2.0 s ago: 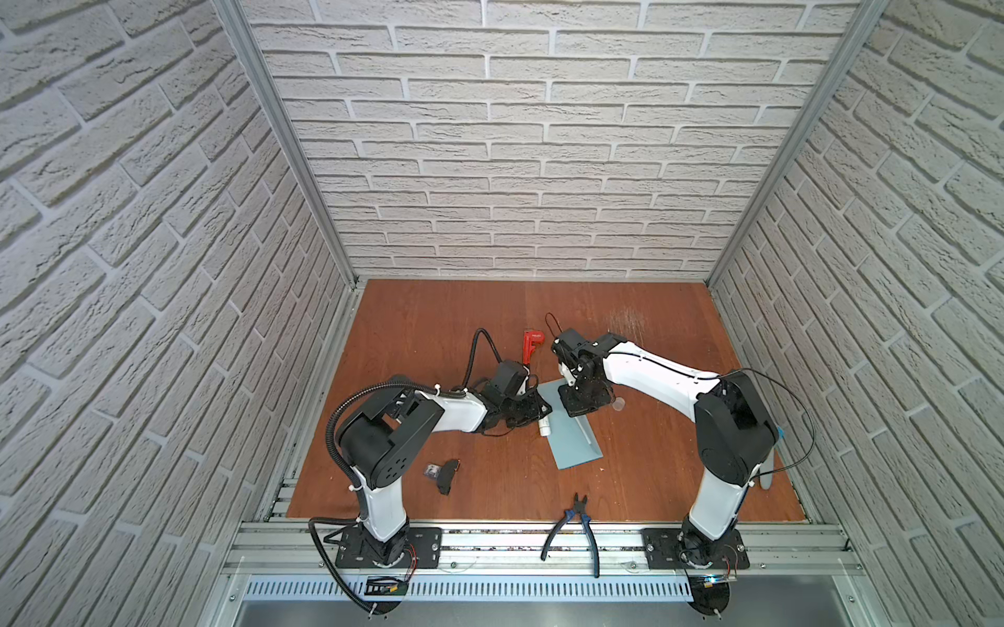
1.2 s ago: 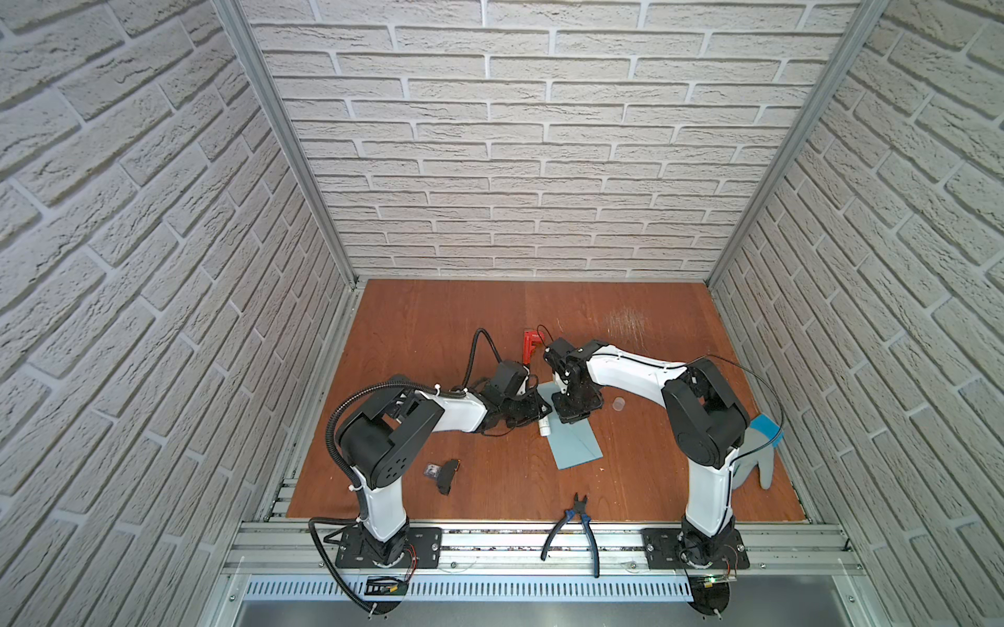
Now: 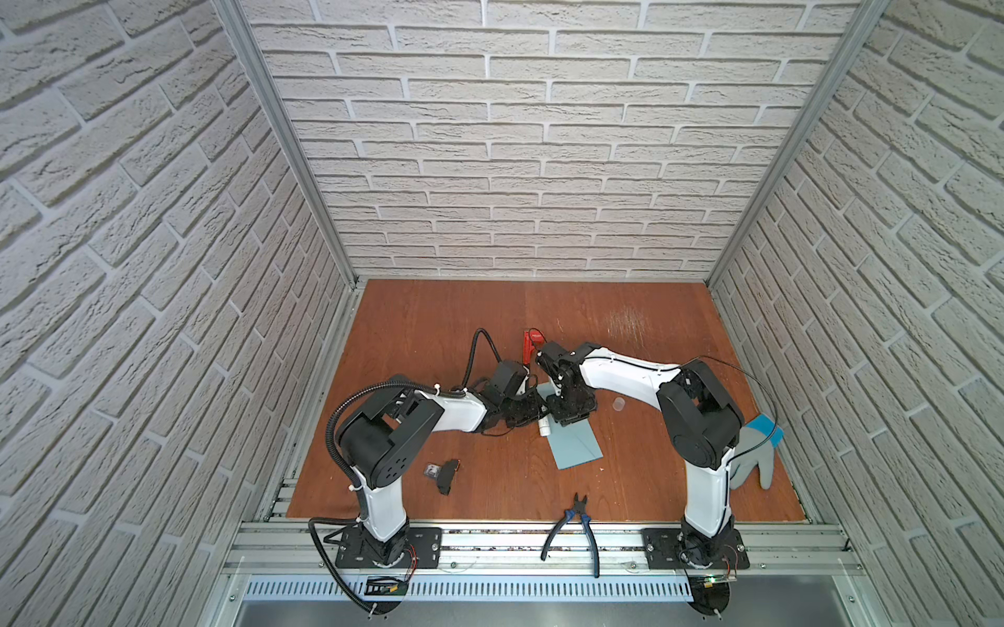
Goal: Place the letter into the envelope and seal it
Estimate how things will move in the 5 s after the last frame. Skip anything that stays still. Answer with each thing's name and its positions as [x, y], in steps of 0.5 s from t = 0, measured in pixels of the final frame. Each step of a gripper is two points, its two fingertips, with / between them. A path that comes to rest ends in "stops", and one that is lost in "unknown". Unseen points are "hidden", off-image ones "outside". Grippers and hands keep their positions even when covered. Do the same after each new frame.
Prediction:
white glue stick: [543, 422] [543, 422] [543, 422] [543, 422] [543, 422] [543, 422] [543, 422] [543, 422] [543, 422] [543, 418] [540, 384]
left gripper: [551, 411]/[546, 404] [551, 411]/[546, 404] [551, 411]/[546, 404] [551, 411]/[546, 404] [551, 411]/[546, 404] [551, 411]/[546, 404] [551, 411]/[546, 404] [551, 411]/[546, 404] [551, 411]/[546, 404] [552, 408]/[547, 401] [552, 377]/[547, 371]
right gripper: [560, 423]/[557, 419] [563, 419]/[560, 414] [562, 416]/[559, 411] [561, 414]/[558, 410] [561, 415]/[558, 411] [564, 412]/[560, 408] [564, 412]/[561, 407] [561, 419]/[558, 414] [560, 419]/[557, 414] [580, 400]/[576, 391] [579, 406]/[585, 398]

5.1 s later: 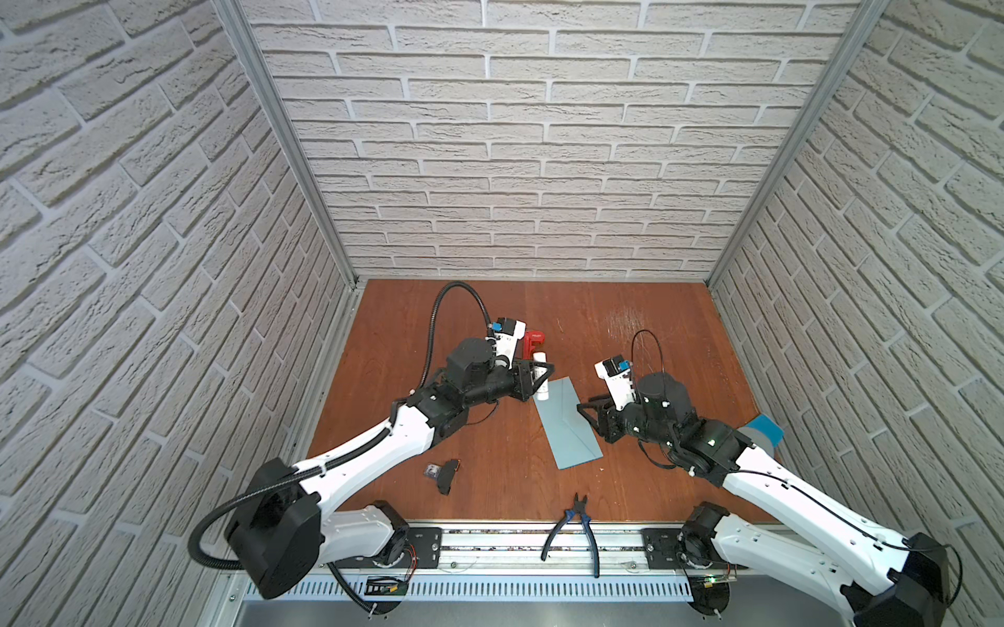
white glue stick: [540, 376] [536, 377] [532, 378] [529, 379] [534, 379] [540, 378] [539, 376] [518, 365] [515, 358] [520, 356] [524, 354]
left gripper: [552, 370]/[547, 364] [548, 372]/[543, 366] [544, 374]/[538, 369] [540, 376]/[533, 371] [545, 375]/[538, 370] [551, 373]/[542, 369] [550, 369]/[541, 366] [529, 360]/[521, 357] [525, 355]/[519, 349] [529, 351]/[523, 346] [533, 348]/[527, 343]
right gripper: [577, 409]/[587, 401] [559, 411]/[570, 401] [541, 412]/[553, 400] [522, 414]/[537, 400] [529, 408]/[540, 396] [535, 403]/[544, 392] [536, 399]/[545, 390] [524, 400]/[536, 388] [530, 382]/[541, 365] [528, 378]/[538, 365] [526, 375]/[535, 365]

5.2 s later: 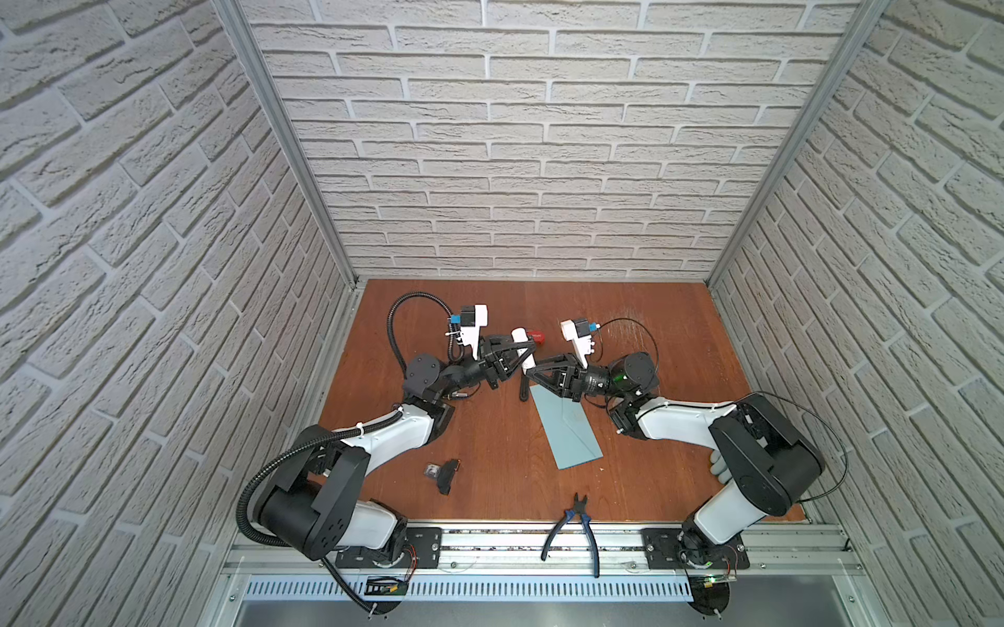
white glue stick: [525, 353] [530, 355] [540, 358] [547, 357] [520, 344] [518, 342] [521, 340] [525, 341] [529, 341] stops
left gripper: [535, 346]/[529, 342] [541, 350]/[534, 345] [551, 353]/[544, 349] [557, 350]/[549, 348] [530, 335]/[524, 333] [529, 334]/[522, 329] [532, 332]/[525, 329] [536, 333]/[530, 330] [540, 334]/[534, 330] stops
right gripper: [525, 373]/[533, 365] [530, 378]/[538, 369] [537, 381]/[547, 372] [550, 383]/[561, 374] [548, 382]/[567, 373] [543, 371]/[554, 359] [530, 365]/[537, 353] stops

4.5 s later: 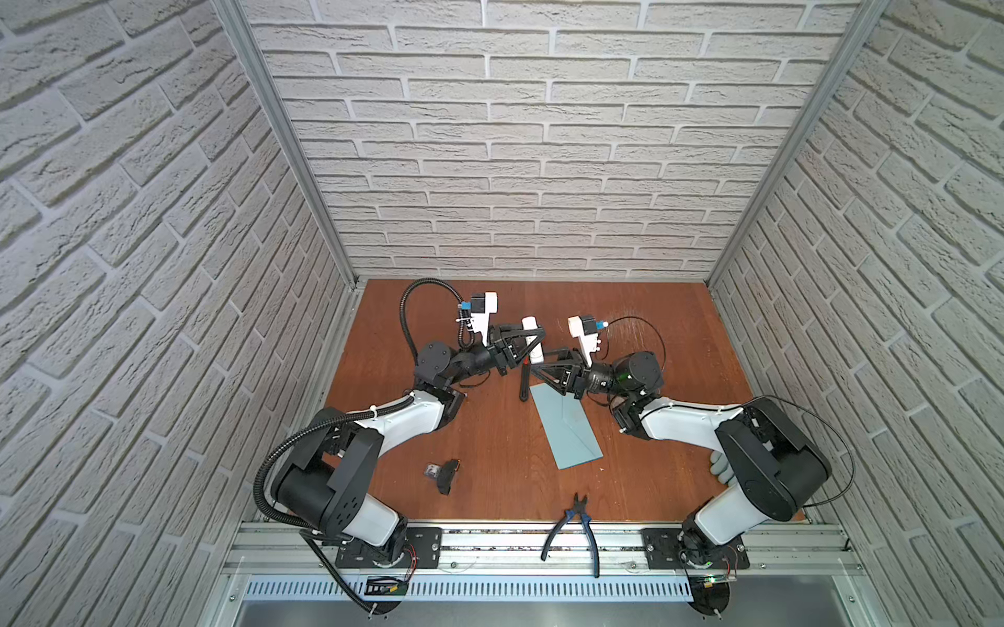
white glue stick: [533, 342] [533, 342] [542, 348] [548, 353] [529, 344] [514, 336] [521, 342] [527, 345] [533, 349] [544, 356] [554, 361]
left gripper: [544, 335]/[538, 331] [544, 335]/[538, 331] [553, 342]/[546, 338] [559, 346]/[551, 343] [540, 334]/[532, 333] [525, 327]/[517, 325] [532, 334]/[525, 332] [538, 339]/[531, 336] [545, 343]/[538, 340] [557, 351]/[549, 348] [565, 353]/[557, 351]
right gripper: [532, 367]/[541, 356] [530, 365]/[540, 359] [539, 371]/[548, 363] [545, 377]/[554, 367] [531, 381]/[548, 367] [538, 375]/[557, 355] [529, 378]/[543, 358] [525, 376]/[536, 361] [531, 374]/[541, 365] [541, 379]/[551, 371] [554, 379]/[562, 370]

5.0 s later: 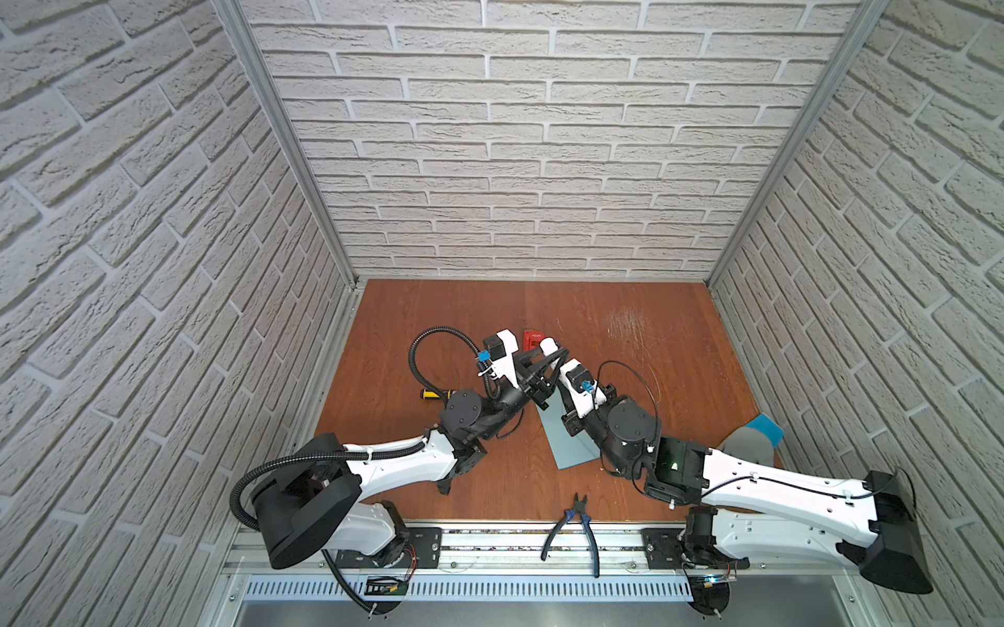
white glue stick: [554, 361] [532, 350] [507, 335] [521, 346] [527, 349] [532, 349] [538, 348] [547, 348] [539, 348] [527, 371] [537, 406]
left gripper: [565, 353]/[557, 351] [543, 340]/[535, 339] [518, 326]/[510, 324] [532, 340]/[525, 337] [539, 342]/[532, 338] [544, 343]/[538, 340] [549, 341]/[542, 339] [558, 340]/[550, 339] [551, 341]/[543, 339] [540, 368]/[532, 364] [549, 414]/[540, 404]
right gripper: [554, 379]/[562, 370] [547, 370]/[565, 365] [543, 373]/[560, 354] [527, 386]/[535, 362] [526, 377]/[536, 363] [529, 373]/[539, 365] [533, 371]/[544, 363] [542, 369]/[552, 361] [540, 377]/[558, 365] [582, 383]/[595, 377] [616, 407]/[616, 379]

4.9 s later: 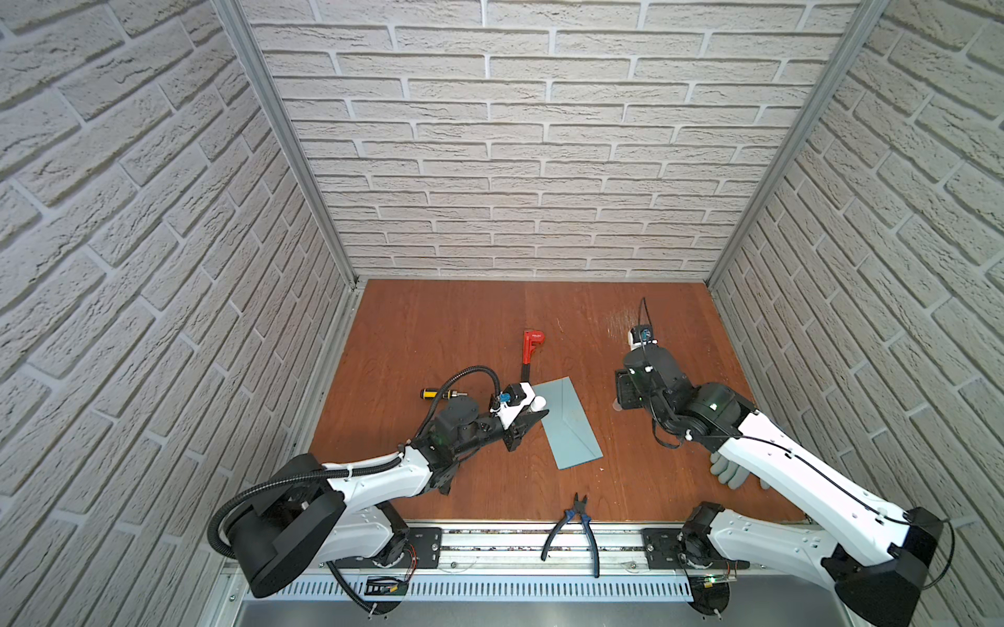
white glue stick: [535, 404] [546, 412] [555, 409] [558, 410] [561, 412] [562, 412] [562, 412] [562, 412] [562, 412] [567, 413] [569, 415]
small clear cap: [618, 404] hidden hidden hidden [618, 404] [618, 404] [618, 404] [618, 404] [618, 389] [595, 393] [585, 400]
left gripper: [547, 412]/[538, 403] [557, 419]/[547, 408] [565, 417]/[557, 406] [567, 418]/[559, 407] [569, 420]/[561, 407] [569, 420]/[562, 408] [569, 420]/[562, 408] [569, 420]/[562, 408] [569, 420]/[562, 408] [576, 420]/[568, 408] [579, 423]/[571, 411]
right gripper: [618, 406]/[618, 378] [610, 411]/[607, 382] [607, 412]/[604, 386] [609, 409]/[606, 386] [611, 406]/[608, 387] [612, 403]/[609, 389] [613, 403]/[612, 395] [615, 404]/[613, 398] [617, 389]/[615, 382] [595, 395]/[595, 388] [585, 401]/[585, 395]

